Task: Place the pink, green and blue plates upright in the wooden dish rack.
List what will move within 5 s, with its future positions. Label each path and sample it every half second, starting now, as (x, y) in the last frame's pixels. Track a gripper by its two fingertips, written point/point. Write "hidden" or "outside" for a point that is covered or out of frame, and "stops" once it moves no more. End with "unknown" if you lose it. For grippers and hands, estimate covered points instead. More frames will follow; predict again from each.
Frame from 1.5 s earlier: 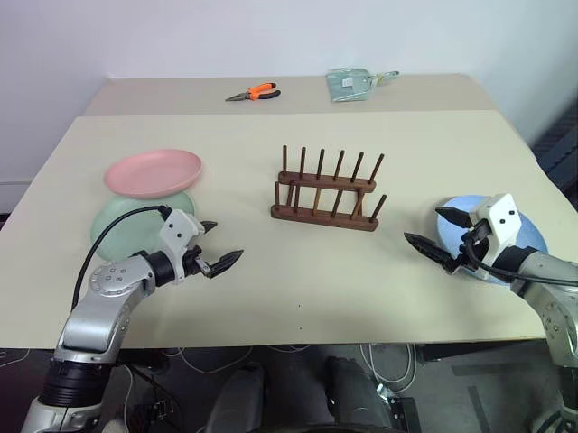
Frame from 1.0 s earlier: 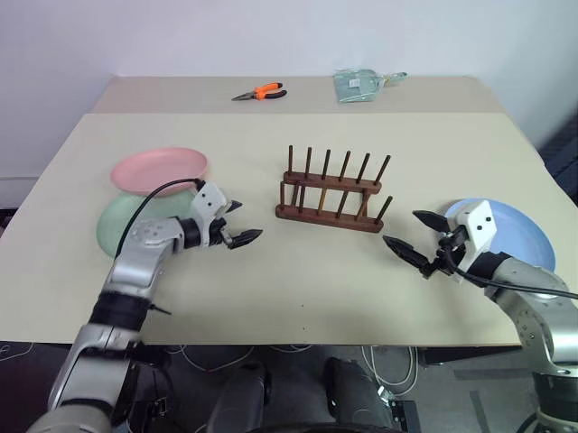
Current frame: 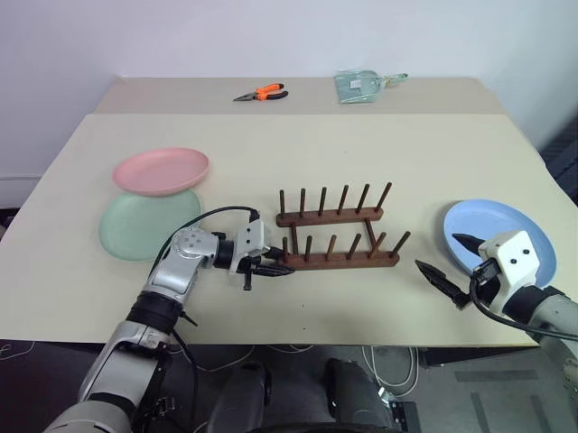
wooden dish rack: (337, 234) (337, 227) (337, 221) (332, 198) (329, 198) (327, 198) (327, 198) (327, 198) (334, 198) stops
pink plate: (161, 171) (161, 172) (162, 172) (159, 173) (153, 175) (167, 172) (188, 169) (207, 167) (216, 162) (233, 163) (239, 176)
green plate: (150, 223) (150, 223) (151, 224) (148, 225) (144, 226) (140, 226) (139, 225) (137, 225) (146, 220) stops
blue plate: (499, 244) (499, 244) (498, 244) (495, 243) (491, 240) (489, 239) (489, 239) (489, 239) (498, 246) stops
left gripper: (295, 271)/(285, 253) (299, 265)/(292, 254) (303, 260)/(299, 254) (297, 233)/(294, 228) (186, 120)/(144, 116) (171, 110)/(164, 113) (223, 104)/(216, 105) (256, 103)/(249, 103) (227, 182)/(230, 188) (221, 185)/(225, 189) (207, 165)/(204, 174)
right gripper: (415, 261)/(452, 235) (392, 259)/(413, 244) (369, 258)/(375, 254) (373, 235)/(378, 230) (337, 248)/(365, 217) (325, 232)/(349, 196) (313, 212)/(334, 168) (301, 197)/(320, 147) (303, 209)/(321, 161) (306, 212)/(325, 165) (308, 213)/(326, 167)

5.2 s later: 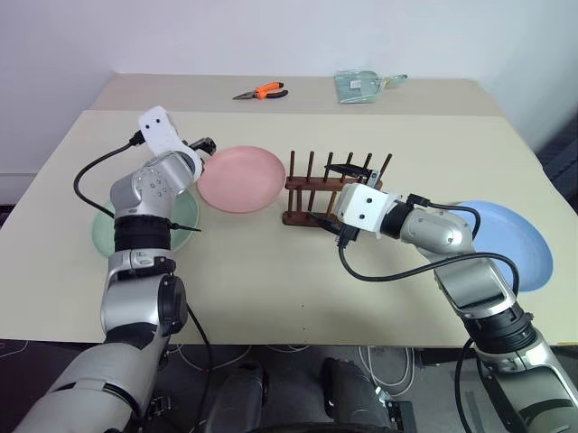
pink plate: (241, 179) (251, 130) (262, 82) (290, 60) (336, 72) (382, 84) (414, 115) (399, 148) (396, 157) (393, 166) (388, 166)
green plate: (145, 222) (142, 223) (139, 224) (135, 226) (134, 227) (134, 227) (134, 227) (137, 226) (140, 225) (143, 223) (192, 170)
blue plate: (498, 246) (495, 244) (492, 242) (489, 240) (488, 239) (488, 239) (488, 239) (490, 240) (493, 242) (496, 244) (492, 242)
left gripper: (204, 161)/(200, 172) (206, 111)/(204, 121) (207, 61)/(209, 70) (229, 35)/(233, 43) (216, 23)/(198, 37) (230, 72)/(202, 75) (295, 195)/(279, 171) (289, 227)/(279, 203) (210, 237)/(205, 232) (131, 247)/(130, 260) (152, 178)/(152, 188)
right gripper: (307, 212)/(324, 166) (303, 194)/(320, 145) (299, 177)/(315, 124) (299, 161)/(312, 108) (324, 136)/(332, 111) (370, 115)/(378, 112) (408, 117)/(418, 118) (385, 142)/(396, 138) (335, 173)/(350, 146) (285, 204)/(305, 154) (266, 207)/(282, 152)

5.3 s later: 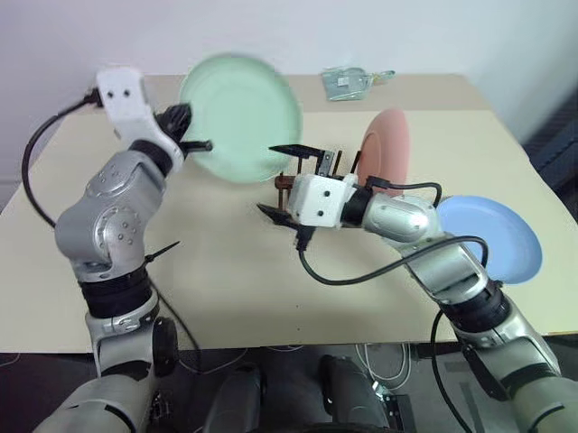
green plate: (240, 118) (272, 102) (287, 121) (313, 142) (339, 163) (342, 163) (348, 164) (346, 163) (347, 164) (339, 163) (339, 163)
blue plate: (487, 239) (487, 239) (488, 239) (488, 238) (489, 237) (491, 239) (499, 242) (510, 184) (390, 32) (301, 115) (297, 162)
left gripper: (188, 105)/(191, 111) (216, 87)/(219, 94) (228, 126)/(216, 123) (245, 178)/(229, 168) (262, 230)/(242, 213) (286, 243)/(268, 223) (302, 250)/(286, 228) (291, 237)/(274, 217) (249, 207)/(228, 190) (246, 208)/(224, 192) (250, 216)/(228, 199)
right gripper: (256, 204)/(268, 148) (275, 170)/(270, 153) (289, 154)/(292, 145) (311, 137)/(325, 133) (333, 120)/(358, 121) (387, 190)/(422, 178) (427, 246)/(443, 240) (459, 189)/(467, 182) (411, 0)/(422, 0) (306, 60)/(314, 60) (295, 74)/(307, 73)

